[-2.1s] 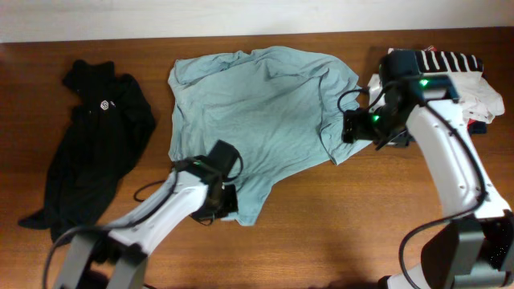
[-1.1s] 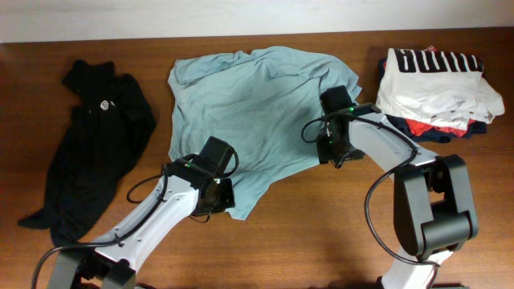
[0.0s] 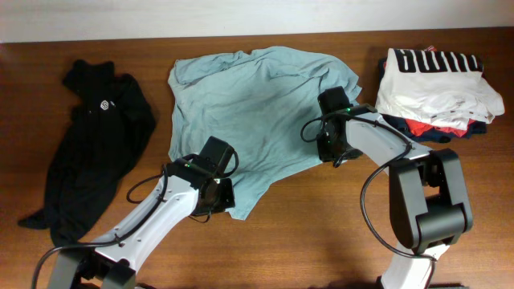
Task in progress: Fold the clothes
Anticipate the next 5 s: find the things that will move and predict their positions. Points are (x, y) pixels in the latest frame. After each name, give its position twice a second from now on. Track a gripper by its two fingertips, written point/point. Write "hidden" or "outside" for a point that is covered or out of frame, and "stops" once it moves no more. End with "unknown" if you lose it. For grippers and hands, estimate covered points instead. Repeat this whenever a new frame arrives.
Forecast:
light blue t-shirt: (258, 117) (262, 117) (263, 113) (260, 99) (259, 102) (265, 103) (261, 48) (237, 6) (246, 45) (253, 77) (254, 86)
robot's left gripper: (218, 204)/(218, 204) (216, 204)/(217, 204) (196, 184)/(196, 184) (139, 101)/(139, 101) (79, 55)/(80, 54) outside outside outside (126, 33)/(127, 33) (133, 93)/(134, 93) (136, 101)/(136, 101)
robot's right gripper: (329, 156)/(342, 154) (357, 157)/(358, 157) (362, 130)/(363, 130) (402, 64)/(403, 64) (469, 39)/(470, 39) outside outside outside (402, 27)/(402, 27) (389, 51)/(390, 51) (391, 67)/(392, 67)

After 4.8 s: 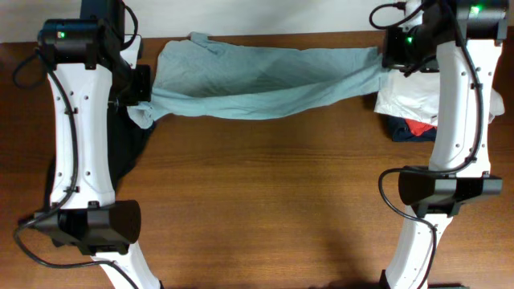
light blue t-shirt: (251, 80) (258, 94) (266, 117) (272, 128) (272, 129) (265, 120) stops
robot's left gripper: (135, 100)/(135, 100) (135, 119)/(136, 119) (139, 158)/(140, 158) (139, 168)/(140, 168) (149, 166)/(150, 166) (150, 134)/(151, 134) (153, 124)/(154, 124) (137, 111)/(175, 104) (137, 104)/(175, 99) (135, 61)/(177, 58) (162, 29)/(197, 29)
robot's right gripper: (390, 62)/(390, 62) (402, 92)/(403, 92) (410, 149)/(410, 149) (411, 181)/(412, 181) (399, 189)/(399, 189) (397, 164)/(397, 164) (392, 152)/(393, 152) (371, 130)/(408, 142) (366, 127)/(403, 137) (372, 76)/(410, 82) (345, 61)/(378, 61)

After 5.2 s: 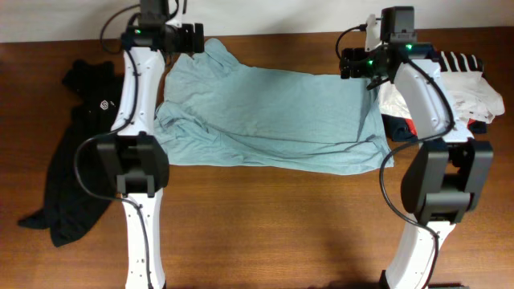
robot's left gripper: (171, 36)/(203, 37) (192, 58)/(220, 60) (185, 80)/(212, 82) (178, 86)/(209, 86) (181, 57)/(213, 58) (187, 62)/(213, 63) (201, 62)/(201, 62) (194, 45)/(194, 45) (187, 52)/(187, 52) (171, 60)/(171, 60) (169, 61)/(169, 61)
robot's right gripper: (341, 65)/(373, 65) (345, 70)/(377, 69) (345, 70)/(379, 69) (346, 70)/(380, 68) (346, 72)/(380, 70) (346, 74)/(380, 72) (346, 74)/(380, 72) (345, 70)/(379, 68) (341, 72)/(371, 70) (339, 74)/(368, 72) (335, 76)/(364, 74)

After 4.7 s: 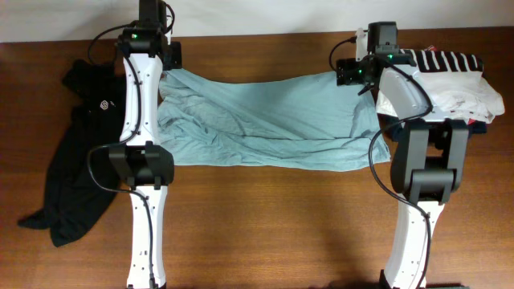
light blue t-shirt: (269, 122) (269, 121) (269, 120) (270, 116) (265, 115) (264, 122) (263, 127) (259, 133) (255, 134) stops
robot's left gripper: (167, 61)/(167, 61) (169, 61)/(169, 61) (169, 61)/(169, 61) (169, 59)/(169, 59) (164, 55)/(164, 55) (163, 81)/(163, 81) (164, 87)/(164, 87) (165, 108)/(170, 108) (140, 84)/(177, 84) (100, 40)/(150, 38) (99, 39)/(149, 38)
robot's right gripper: (338, 73)/(367, 71) (334, 76)/(362, 73) (340, 71)/(353, 70) (349, 66)/(351, 66) (367, 71)/(367, 71) (376, 92)/(376, 92) (375, 101)/(375, 101) (361, 107)/(385, 110) (355, 109)/(385, 111) (351, 126)/(375, 127) (357, 129)/(379, 129)

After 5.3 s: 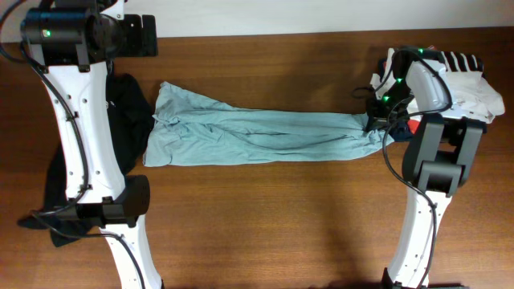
light blue t-shirt: (254, 133) (252, 133) (239, 133) (229, 133) stops
robot's left gripper: (99, 39)/(149, 38) (97, 39)/(147, 38) (96, 36)/(147, 35) (96, 36)/(147, 35) (97, 36)/(148, 35) (99, 40)/(149, 39) (100, 43)/(150, 42) (100, 44)/(150, 43) (100, 44)/(150, 43) (100, 44)/(150, 43) (117, 64)/(162, 64)
robot's right gripper: (368, 130)/(369, 130) (366, 124)/(366, 124) (327, 115)/(328, 115) (267, 126)/(288, 119) (271, 126)/(292, 119) (267, 125)/(279, 121) (257, 124)/(273, 118) (261, 126)/(268, 124) (259, 126)/(260, 126) (236, 133)/(255, 127) (253, 122)/(285, 114)

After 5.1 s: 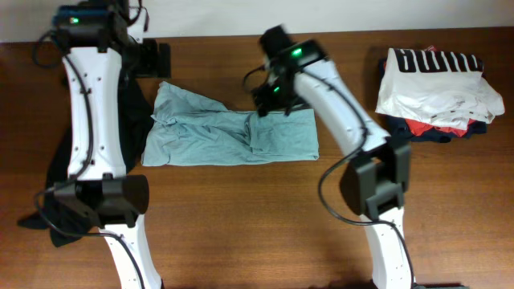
light blue t-shirt: (226, 133) (226, 133) (226, 133) (226, 133) (226, 133) (228, 134) (223, 134) (210, 130) (227, 129) (244, 132) (247, 134)
robot's left gripper: (124, 73)/(167, 72) (151, 95)/(187, 97) (150, 104)/(183, 107) (156, 115)/(188, 115) (153, 121)/(185, 122) (173, 130)/(181, 130) (171, 131)/(173, 131) (158, 102)/(159, 102) (210, 98)/(212, 98) (243, 104)/(245, 104) (257, 115)/(272, 120)
robot's right gripper: (262, 111)/(295, 104) (286, 102)/(319, 98) (287, 102)/(320, 98) (288, 104)/(321, 99) (288, 105)/(321, 101) (288, 105)/(321, 100) (302, 106)/(334, 102) (312, 105)/(345, 104) stops

